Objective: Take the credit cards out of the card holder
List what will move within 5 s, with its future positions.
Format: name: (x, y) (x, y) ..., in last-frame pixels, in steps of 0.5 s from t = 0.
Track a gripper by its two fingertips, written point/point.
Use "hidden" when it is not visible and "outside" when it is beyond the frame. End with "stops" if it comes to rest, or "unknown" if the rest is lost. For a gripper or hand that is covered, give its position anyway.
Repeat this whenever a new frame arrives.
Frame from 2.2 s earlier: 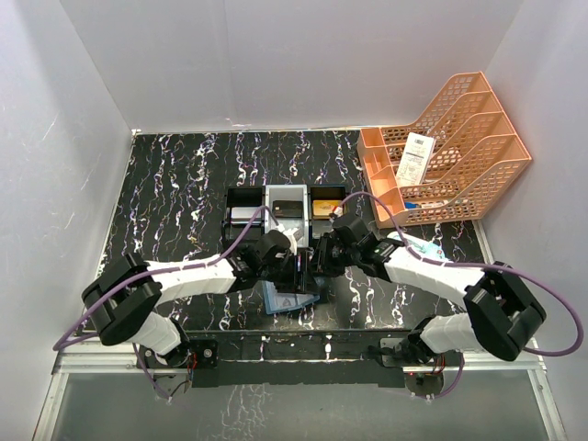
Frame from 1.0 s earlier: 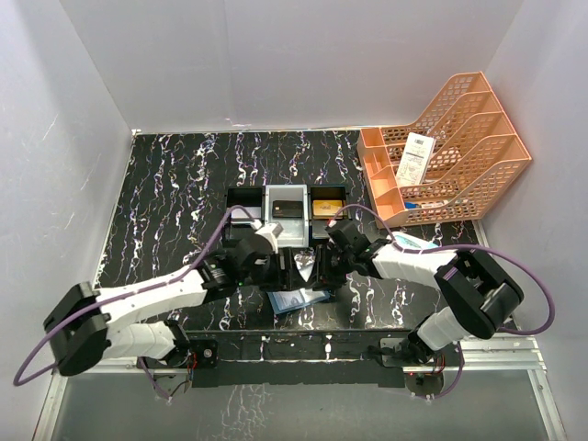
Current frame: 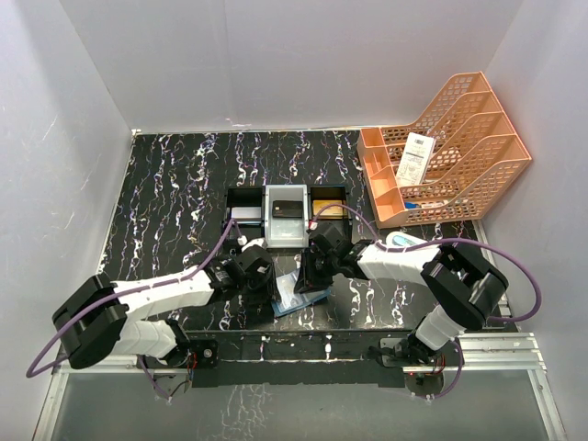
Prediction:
robot's left gripper: (271, 299)/(280, 298) (270, 301)/(275, 301) (269, 300)/(274, 300) (264, 297)/(269, 297) (240, 278)/(249, 275) (233, 281)/(248, 274) (231, 282)/(252, 273) (240, 283)/(259, 274) (259, 289)/(270, 284) (270, 296)/(277, 293) (277, 300)/(277, 300)
robot's right gripper: (296, 291)/(298, 291) (297, 292)/(297, 292) (301, 289)/(301, 289) (295, 283)/(305, 284) (282, 283)/(298, 279) (280, 291)/(297, 284) stops

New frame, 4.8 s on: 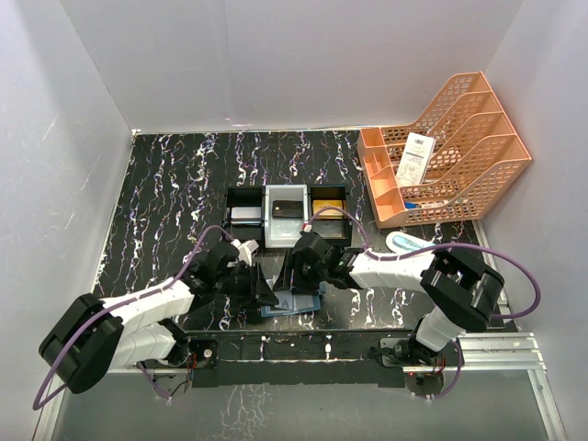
blue card holder: (291, 298) (290, 294) (288, 293) (288, 292) (288, 292) (289, 293) (290, 293) (290, 293) (284, 291) (280, 293) (270, 295)
black credit card: hidden hidden hidden (277, 293) (278, 292) (279, 292) (280, 292) (280, 292) (273, 290) (269, 293) (258, 294)
robot's left gripper: (275, 301)/(278, 301) (274, 299)/(274, 299) (278, 285)/(287, 283) (304, 294)/(317, 292) (288, 283)/(303, 282) (266, 279)/(287, 277) (249, 281)/(275, 278) (277, 283)/(297, 281) (285, 285)/(301, 283) (283, 290)/(296, 286) (271, 290)/(289, 287)
robot's right gripper: (276, 290)/(289, 292) (277, 284)/(293, 288) (291, 268)/(308, 273) (312, 259)/(326, 266) (315, 254)/(324, 259) (300, 263)/(308, 266) (291, 277)/(297, 278) (309, 293)/(315, 294) (305, 291)/(310, 291) (304, 291)/(306, 291) (297, 280)/(299, 281)

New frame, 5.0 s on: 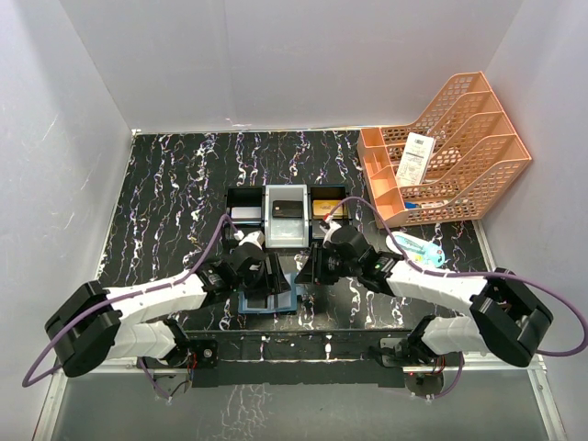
robot's left gripper: (271, 290)/(289, 286) (265, 287)/(279, 284) (268, 291)/(281, 289) (267, 294)/(278, 291) (259, 278)/(272, 276) (235, 282)/(248, 277) (243, 288)/(252, 285) (247, 295)/(251, 293) (246, 294)/(249, 293) (245, 295)/(247, 294) (239, 286)/(252, 281)
robot's right gripper: (296, 280)/(298, 280) (284, 287)/(285, 287) (294, 295)/(294, 295) (292, 295)/(293, 295) (281, 275)/(287, 275) (263, 290)/(269, 290) (262, 290)/(266, 291) (262, 290)/(265, 291) (265, 291)/(265, 291) (269, 290)/(269, 290) (276, 289)/(276, 289)

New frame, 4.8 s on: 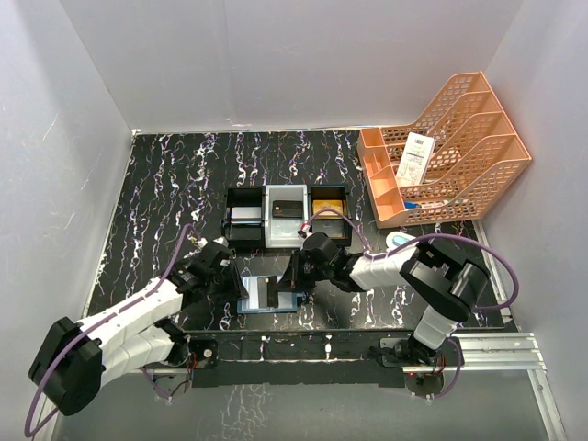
black credit card: (267, 292) (268, 293) (268, 294) (268, 294) (269, 294) (270, 294) (269, 294) (268, 295) (275, 286) (287, 272) hidden
robot's left gripper: (242, 296)/(247, 294) (255, 280)/(268, 275) (252, 296)/(260, 293) (253, 297)/(260, 294) (258, 297)/(261, 296) (260, 297)/(262, 296) (260, 296)/(262, 296) (259, 296)/(260, 295) (257, 296)/(258, 295) (247, 291)/(258, 287) (222, 276)/(250, 266)
robot's right gripper: (277, 288)/(277, 288) (276, 290)/(276, 290) (276, 291)/(277, 291) (274, 290)/(278, 291) (271, 289)/(275, 291) (271, 292)/(272, 292) (271, 293)/(272, 294) (268, 295)/(270, 296) (270, 293)/(270, 293) (288, 270)/(288, 270) (298, 225)/(298, 225)

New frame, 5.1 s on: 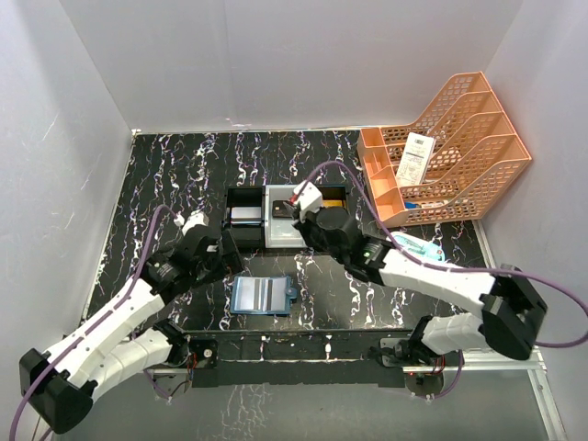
robot's left gripper: (215, 274)/(243, 263) (202, 272)/(232, 259) (205, 271)/(233, 257) (206, 270)/(234, 256) (207, 271)/(235, 257) (209, 272)/(237, 258) (216, 268)/(243, 255) (227, 272)/(252, 259) (220, 277)/(246, 263) (219, 278)/(245, 264) (239, 276)/(260, 266)
robot's right gripper: (296, 217)/(296, 217) (296, 206)/(296, 206) (291, 197)/(291, 197) (291, 200)/(291, 200) (291, 202)/(292, 199) (289, 211)/(292, 201) (279, 203)/(295, 187) (280, 255)/(293, 255) (273, 225)/(279, 225) (267, 274)/(273, 274) (286, 298)/(289, 297)

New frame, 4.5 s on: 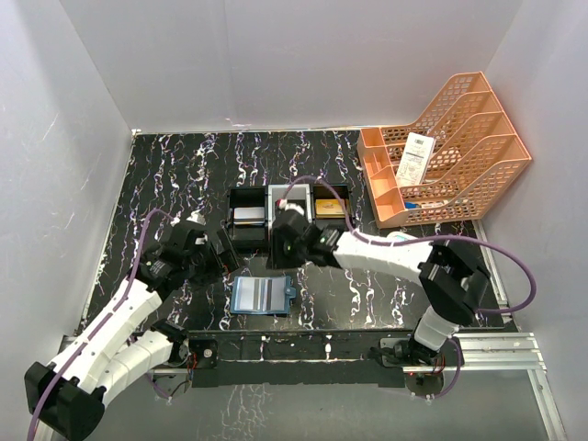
silver card with dark stripe: (273, 295) (270, 295) (266, 295) (265, 295) (263, 294) (260, 293) (258, 293) (257, 293) stops
robot's left gripper: (219, 278)/(245, 264) (237, 276)/(259, 265) (259, 283)/(271, 279) (252, 289)/(264, 285) (254, 290)/(266, 287) (252, 294)/(264, 291) (250, 296)/(257, 292) (253, 296)/(258, 293) stops
robot's right gripper: (268, 266)/(274, 265) (284, 297)/(288, 296) (282, 298)/(283, 298) (279, 295)/(282, 295) (273, 294)/(275, 294) stops

